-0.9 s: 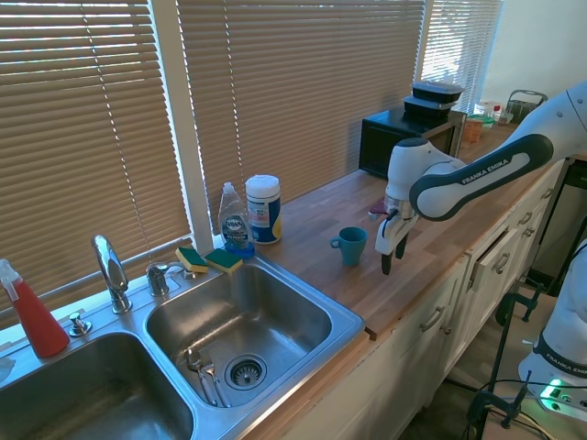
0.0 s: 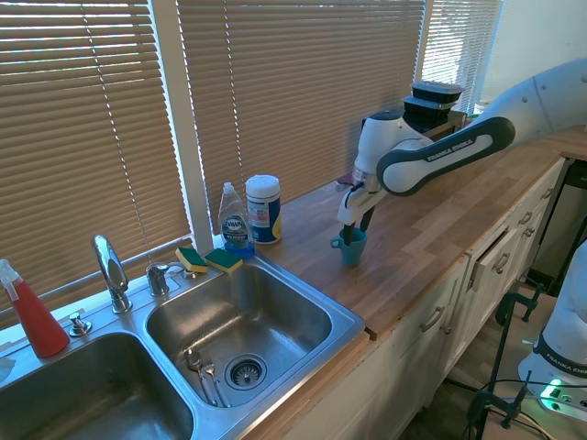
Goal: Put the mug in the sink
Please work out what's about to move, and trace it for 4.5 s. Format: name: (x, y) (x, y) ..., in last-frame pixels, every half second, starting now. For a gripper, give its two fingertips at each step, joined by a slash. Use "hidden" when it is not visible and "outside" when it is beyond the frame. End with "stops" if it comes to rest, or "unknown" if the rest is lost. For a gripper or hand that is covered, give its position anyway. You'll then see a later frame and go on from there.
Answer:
teal mug: (350, 246) (350, 246) (350, 246) (349, 247) (324, 255) (300, 264) (279, 281) (264, 312) (257, 328) (258, 330)
robot gripper: (347, 245)/(362, 230) (337, 261)/(354, 245) (341, 261)/(352, 249) (343, 258)/(347, 254) (318, 267)/(322, 263) (293, 275)/(297, 272) (272, 292)/(276, 288) (256, 321)/(261, 317) (249, 336)/(254, 331) (249, 337)/(256, 332)

